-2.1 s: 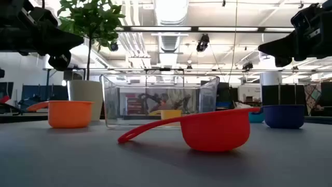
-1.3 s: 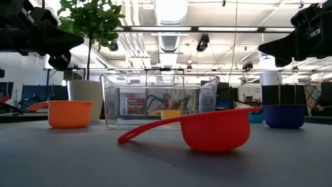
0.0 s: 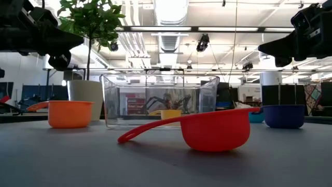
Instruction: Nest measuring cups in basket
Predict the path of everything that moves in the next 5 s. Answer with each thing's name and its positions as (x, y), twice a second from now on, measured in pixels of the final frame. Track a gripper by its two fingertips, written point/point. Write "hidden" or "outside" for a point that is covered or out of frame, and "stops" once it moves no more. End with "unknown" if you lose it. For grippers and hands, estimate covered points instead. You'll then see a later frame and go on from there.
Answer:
robot's left gripper: (82, 42)/(82, 42) (82, 42)/(82, 42) (82, 42)/(82, 42) (82, 42)/(82, 42) (83, 41)/(83, 41) (72, 25)/(72, 25) (59, 28)/(59, 28) (17, 25)/(17, 25) outside outside outside

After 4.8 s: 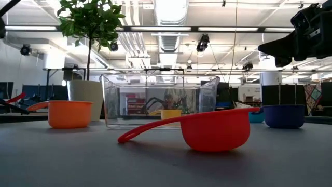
green measuring cup: hidden hidden hidden hidden (13, 36) (42, 57) (63, 75) (66, 94) (70, 104) (72, 111) (72, 111)
robot's left gripper: outside outside outside outside (20, 49)/(20, 49) (54, 61)/(54, 61) (70, 80)/(70, 80) (77, 93)/(77, 93) (78, 97)/(76, 96) (104, 67)/(104, 62) (125, 53)/(125, 49)

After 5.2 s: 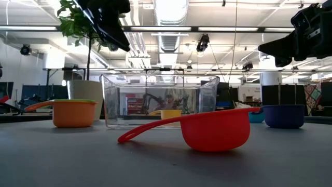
robot's left gripper: (129, 51)/(128, 47) (139, 46)/(138, 42) (142, 43)/(141, 38) (145, 40)/(145, 36) (125, 31)/(123, 24) (118, 19)/(114, 9) (120, 18)/(116, 8) (120, 19)/(116, 9) (119, 20)/(116, 10) (113, 14)/(109, 3) (99, 9)/outside
robot's right gripper: (261, 52)/(261, 52) (261, 52)/(261, 52) (261, 52)/(261, 52) (261, 52)/(261, 52) (261, 52)/(261, 52) (261, 52)/(261, 52) (261, 52)/(261, 52) (261, 51)/(261, 51) (260, 42)/(260, 42) (260, 42)/(260, 42) (262, 18)/(262, 18)

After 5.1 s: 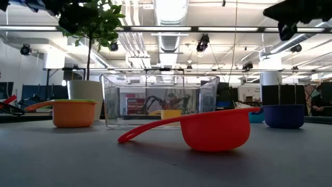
dark purple measuring cup: (283, 116) (283, 116) (283, 116) (283, 116) (256, 87) (223, 51) (182, 51) (163, 52) (156, 48) (154, 45) (154, 44)
robot's left gripper: (98, 14)/(92, 2) (90, 14)/(84, 1) (90, 18)/(83, 6) (90, 19)/(83, 7) (89, 22)/(83, 10) (97, 14)/(91, 4) (115, 13)/(109, 7) (132, 25)/(125, 19) (142, 42)/(134, 35) (143, 48)/(134, 40) (143, 39)/(137, 33)
robot's right gripper: (261, 17)/(261, 17) (274, 67)/(274, 67) (282, 96)/(284, 96) (282, 109)/(283, 108) (270, 94)/(270, 94) (222, 47)/(222, 47) (182, 49)/(182, 49) (164, 53)/(164, 53) (158, 47)/(158, 47) stops

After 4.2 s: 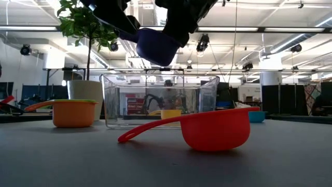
dark purple measuring cup: (155, 46) (154, 45) (153, 44) (153, 44) (154, 46) (154, 46) (154, 44) (155, 38) (156, 44) (153, 45) (152, 45)
robot's left gripper: (144, 44)/(134, 34) (142, 48)/(135, 42) (143, 38)/(136, 30) (142, 37)/(133, 28) (142, 40)/(134, 30) (147, 42)/(137, 30) (145, 44)/(139, 36) (139, 43)/(137, 40) (135, 39)/(126, 28) (142, 35)/(133, 22) (147, 34)/(138, 23)

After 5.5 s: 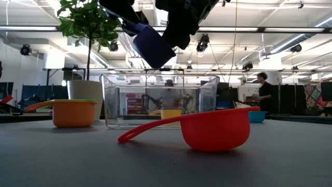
dark purple measuring cup: (152, 45) (152, 45) (154, 46) (157, 48) (158, 71) (159, 108) (157, 108) (158, 107) (160, 102) (154, 76) (112, 45)
robot's left gripper: (147, 36)/(138, 24) (149, 34)/(139, 21) (146, 33)/(140, 25) (141, 36)/(136, 30) (132, 40)/(131, 40) (134, 39)/(134, 39) (146, 80)/(143, 77) (150, 112)/(146, 111) (149, 112)/(149, 112) (149, 79)/(148, 79) (96, 41)/(96, 40)
robot's right gripper: (160, 49)/(160, 49) (160, 49)/(160, 49) (160, 49)/(160, 49) (160, 49)/(160, 49) (160, 46)/(160, 47) (166, 51)/(165, 51) (180, 50)/(180, 51) (186, 49)/(186, 50) (185, 47)/(185, 48) (185, 47)/(185, 48) (186, 43)/(185, 44)

